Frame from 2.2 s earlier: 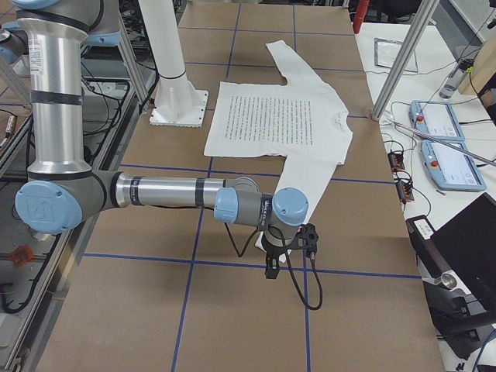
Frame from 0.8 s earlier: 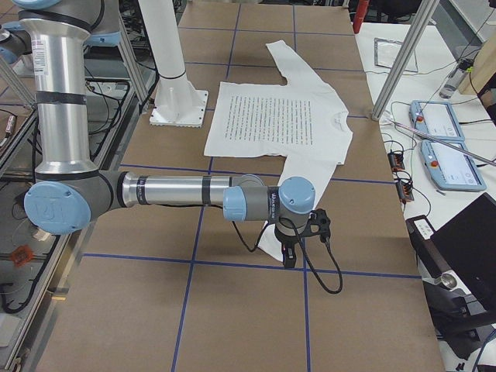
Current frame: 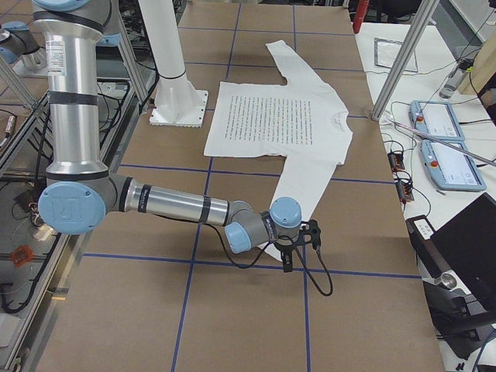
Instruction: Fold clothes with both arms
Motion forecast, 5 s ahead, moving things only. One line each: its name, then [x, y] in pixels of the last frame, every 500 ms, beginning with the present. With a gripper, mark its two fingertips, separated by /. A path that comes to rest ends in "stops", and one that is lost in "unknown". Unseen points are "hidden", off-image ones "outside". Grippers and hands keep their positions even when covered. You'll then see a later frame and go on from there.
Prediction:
white long-sleeved shirt: [284, 133] [284, 133] [284, 133] [284, 133] [284, 133] [284, 132] [284, 127] [283, 120] [282, 114] stops
robot's right gripper: [283, 241]/[286, 265] [280, 240]/[284, 263] [280, 241]/[284, 264] [278, 245]/[281, 263] [279, 248]/[280, 258] [285, 241]/[285, 242] [295, 196]/[295, 197] [313, 121]/[313, 122] [316, 68]/[316, 69] [308, 69]/[308, 70] [307, 81]/[307, 81]

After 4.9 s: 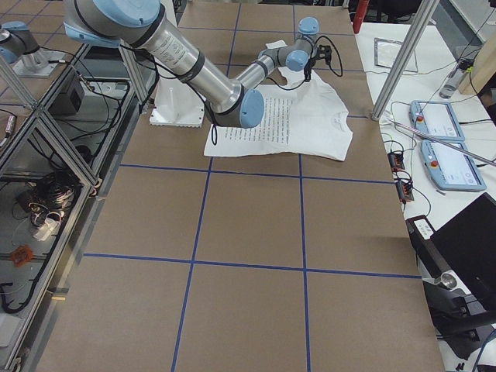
robot's left gripper: outside/[290, 2] outside/[289, 3] outside/[289, 3] outside/[292, 3] [286, 12]/[287, 17] [277, 29]/[277, 34] [273, 37]/[272, 43] [275, 38]/[275, 45] [275, 40]/[275, 46] stops
robot's right gripper: [307, 80]/[307, 81] [303, 74]/[303, 75] [298, 67]/[300, 75] [301, 65]/[304, 78] [307, 85]/[310, 98] [307, 117]/[311, 131] [303, 133]/[308, 148] stops

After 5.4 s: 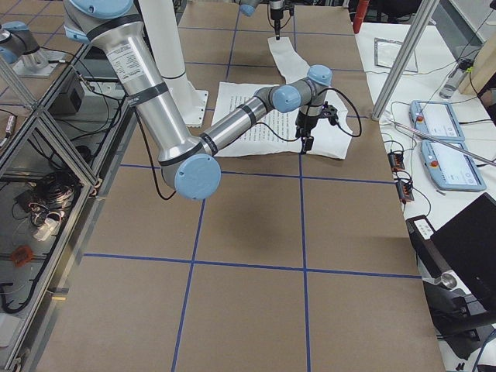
robot's left gripper: [278, 40]/[278, 40] [293, 40]/[293, 40] [304, 39]/[304, 40] [305, 46]/[305, 46] [301, 62]/[301, 62] [298, 73]/[298, 73] [301, 86]/[301, 86] [289, 105]/[289, 105] [286, 111]/[286, 113] [286, 107]/[287, 111] [277, 90]/[277, 95]
robot's right gripper: [295, 140]/[300, 155] [279, 150]/[283, 166] [270, 157]/[273, 175] [269, 160]/[272, 178] [272, 163]/[275, 181] [273, 164]/[276, 182] [275, 163]/[278, 180] [276, 161]/[279, 178] [277, 158]/[280, 175] [278, 151]/[282, 168] [267, 134]/[267, 151]

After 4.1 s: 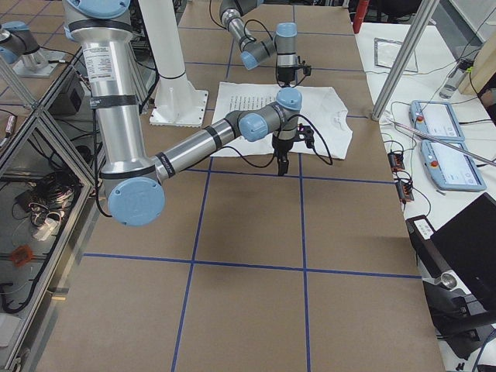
robot's left gripper: [286, 111]/[287, 113] [286, 106]/[287, 110] [275, 86]/[275, 91] [263, 63]/[262, 68] [261, 57]/[259, 63] stops
robot's right gripper: [277, 157]/[281, 175] [278, 149]/[281, 167] [264, 133]/[263, 149] [232, 131]/[229, 146] [217, 140]/[213, 154] [216, 146]/[213, 158] [214, 145]/[211, 156] [213, 146]/[211, 155] [213, 148]/[211, 156] [212, 151]/[211, 154] [212, 148]/[212, 149]

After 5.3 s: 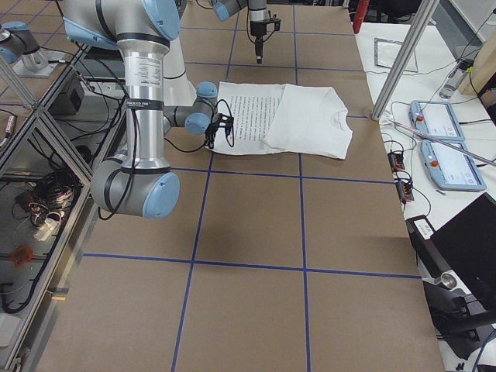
white long-sleeved shirt: [279, 120] [280, 120] [280, 120] [281, 120] [281, 120] [281, 120] [281, 120] [280, 119] [276, 116] [271, 112] [270, 110]
robot's left gripper: [260, 60]/[259, 66] [240, 71]/[240, 79] [227, 75]/[227, 84] [224, 79]/[223, 87] [223, 81]/[223, 88] [223, 82]/[223, 88] [223, 84]/[223, 87] [222, 83]/[222, 83] [217, 70]/[217, 70] [209, 59]/[209, 60] [210, 57]/[210, 57]
robot's right gripper: [212, 147]/[212, 147] [212, 143]/[212, 143] [214, 143]/[214, 143] [215, 143]/[215, 143] [216, 142]/[216, 143] [216, 142]/[216, 143] [216, 143]/[216, 143] [218, 142]/[218, 143] [217, 137]/[217, 137] [203, 123]/[203, 124] [208, 120]/[208, 120]

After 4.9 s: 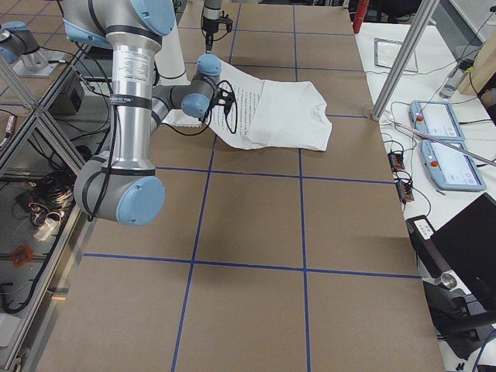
white long-sleeved shirt: [268, 110] [275, 110] [281, 109] [286, 110] [291, 110] [295, 111] stops
robot's left gripper: [208, 57]/[208, 57] [230, 52]/[230, 52] [252, 47]/[252, 47] [276, 52]/[276, 52] [295, 59]/[295, 59] [306, 66]/[306, 66] [311, 70]/[311, 70] [312, 71]/[312, 71] [312, 71]/[313, 71] [312, 69]/[314, 72] [309, 64]/[315, 69]
robot's right gripper: [205, 120]/[205, 120] [229, 118]/[229, 118] [261, 113]/[260, 113] [292, 114]/[292, 115] [312, 116]/[312, 117] [322, 123]/[321, 123] [324, 131]/[324, 131] [325, 131]/[325, 131] [324, 127]/[324, 127] [325, 124]/[323, 130] [315, 117]/[312, 133]

